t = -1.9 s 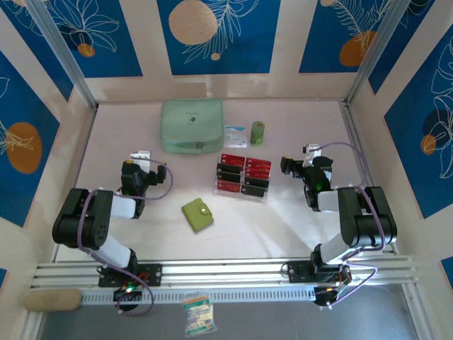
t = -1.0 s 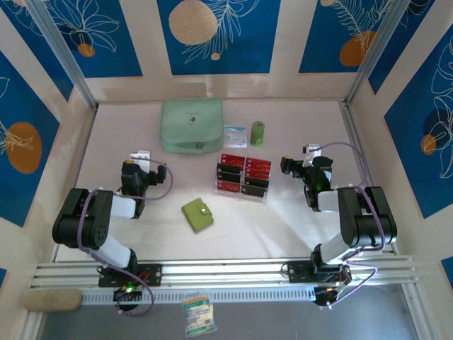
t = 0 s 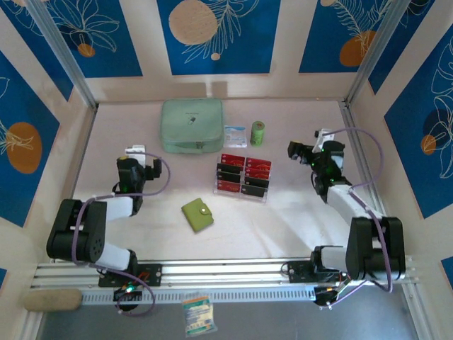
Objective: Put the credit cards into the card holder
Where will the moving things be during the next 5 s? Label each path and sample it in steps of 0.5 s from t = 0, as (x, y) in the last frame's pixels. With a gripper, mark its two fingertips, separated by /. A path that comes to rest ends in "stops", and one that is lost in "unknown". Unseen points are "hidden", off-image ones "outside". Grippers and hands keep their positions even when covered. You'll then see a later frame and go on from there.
clear stand with red and black cards: (243, 177) (243, 177) (243, 177) (243, 177) (243, 177) (243, 177) (243, 177) (259, 174) (270, 172) (275, 172) (280, 171)
robot's left gripper: (129, 158)/(154, 158) (117, 146)/(143, 139) (123, 167)/(148, 159) (127, 174)/(152, 167) (134, 171)/(159, 164) (132, 172)/(156, 163) (127, 172)/(151, 162) (127, 173)/(151, 162) (127, 173)/(152, 163) (140, 176)/(165, 167) (155, 181)/(181, 175)
robot's right gripper: (296, 143)/(319, 146) (307, 137)/(326, 148) (282, 159)/(303, 166) (247, 200)/(268, 200) (211, 199)/(233, 195) (195, 193)/(215, 189) (187, 190)/(207, 185) (201, 185)/(220, 182) (227, 178)/(246, 176) (239, 196)/(258, 194) (257, 191)/(276, 193)

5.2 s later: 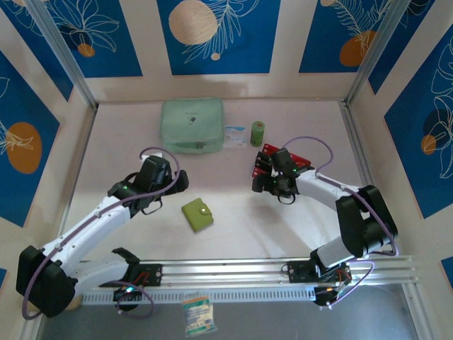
green card holder wallet: (197, 215) (197, 215) (197, 215) (197, 215) (197, 214) (196, 213) (216, 188) (218, 179) (214, 175) (210, 171) (210, 174)
robot's left gripper: (157, 184)/(182, 178) (160, 187)/(184, 180) (166, 191)/(190, 184) (167, 192)/(190, 186) (167, 192)/(190, 186) (168, 193)/(191, 188) (182, 185)/(201, 176) (193, 175)/(205, 162) (202, 170)/(211, 155) (203, 167)/(207, 158) (204, 161)/(204, 160)
robot's right gripper: (258, 187)/(276, 190) (245, 193)/(263, 194) (227, 218)/(238, 220) (217, 220)/(223, 223) (210, 219)/(215, 221) (210, 219)/(210, 219) (224, 191)/(224, 191) (233, 173)/(233, 174) (221, 172)/(221, 172) (220, 176)/(220, 176) (221, 176)/(223, 180)

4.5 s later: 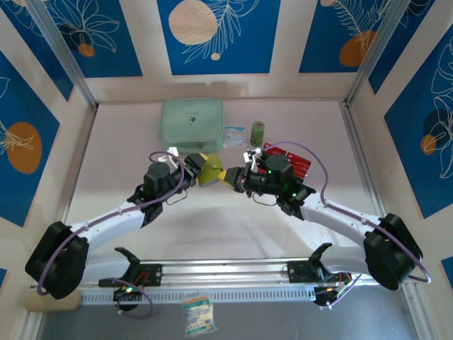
green card holder wallet: (210, 171) (210, 174) (210, 178) (210, 181) (207, 182) (207, 183) (213, 177) (218, 169) (218, 164) (220, 158) (221, 155)
robot's left gripper: (203, 167)/(207, 158) (204, 161)/(204, 160) (207, 170)/(209, 169) (207, 173)/(209, 172) (204, 174)/(206, 173) (204, 175)/(205, 174) (208, 168)/(209, 167) (215, 161)/(215, 160) (214, 156)/(214, 155) (215, 150)/(216, 148) (216, 147)/(216, 146)
robot's right gripper: (220, 176)/(220, 176) (221, 176)/(223, 179) (237, 178)/(250, 182) (217, 178)/(232, 178) (212, 180)/(223, 180) (238, 197)/(239, 197) (235, 179)/(250, 183) (223, 164)/(239, 171) (229, 163)/(239, 169) (233, 158)/(240, 164) (235, 159)/(241, 165)

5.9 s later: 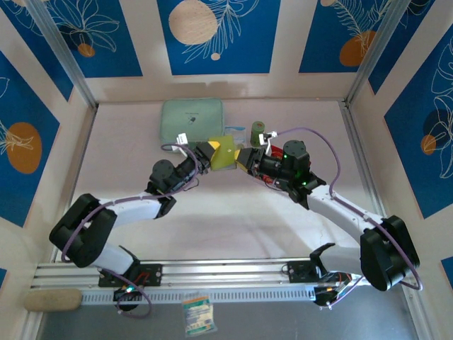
green card holder wallet: (223, 153) (227, 170) (229, 184) (227, 193) (224, 202) (223, 205) (224, 204) (222, 203) (217, 204) (217, 204) (221, 204)
robot's left gripper: (219, 146)/(219, 144) (221, 149)/(220, 143) (202, 172)/(215, 162) (194, 186)/(216, 184) (200, 186)/(223, 188) (207, 189)/(231, 194) (199, 187)/(223, 193) (187, 188)/(212, 195) (180, 195)/(204, 201) (182, 189)/(207, 195) (198, 176)/(223, 182)
robot's right gripper: (232, 155)/(234, 158) (235, 160)/(235, 160) (239, 191)/(239, 191) (234, 206)/(235, 207) stops

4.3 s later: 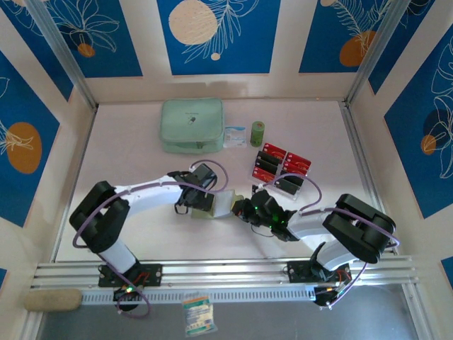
green card holder wallet: (215, 204) (220, 204) (224, 203) (225, 203) (220, 204) (217, 204) (217, 205) (217, 205) (218, 205) stops
robot's left gripper: (180, 196)/(204, 202) (190, 179)/(215, 184) (209, 179)/(233, 188) (202, 179)/(224, 191) (188, 183)/(210, 196) (180, 191)/(202, 203) (181, 191)/(204, 201) (180, 192)/(204, 200) (177, 189)/(202, 196) (191, 188)/(216, 191) (190, 189)/(215, 190)
robot's right gripper: (234, 206)/(234, 206) (235, 207)/(235, 207) (235, 207)/(235, 207) (235, 207)/(235, 207) (235, 207)/(235, 207) (235, 207)/(236, 208) (246, 195)/(251, 197) (230, 194)/(231, 194) (215, 200)/(215, 200) stops

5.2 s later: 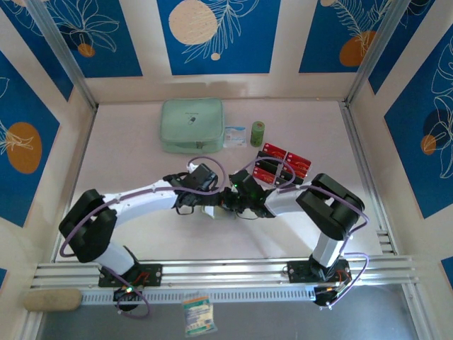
robot's left gripper: (187, 194)/(212, 196) (183, 197)/(207, 199) (181, 199)/(205, 202) (182, 200)/(207, 203) (185, 200)/(209, 203) (187, 199)/(210, 202) (192, 201)/(214, 205) (195, 204)/(210, 206) (195, 204)/(210, 206) (195, 204)/(209, 207) (190, 196)/(212, 199)
robot's right gripper: (216, 201)/(216, 201) (222, 198)/(222, 198) (230, 196)/(230, 196) (231, 200)/(231, 200) (224, 200)/(224, 200) (222, 200)/(223, 200) (221, 200)/(221, 200) (222, 200)/(222, 200) (221, 195)/(229, 199) (216, 193)/(224, 197) (211, 193)/(218, 196)

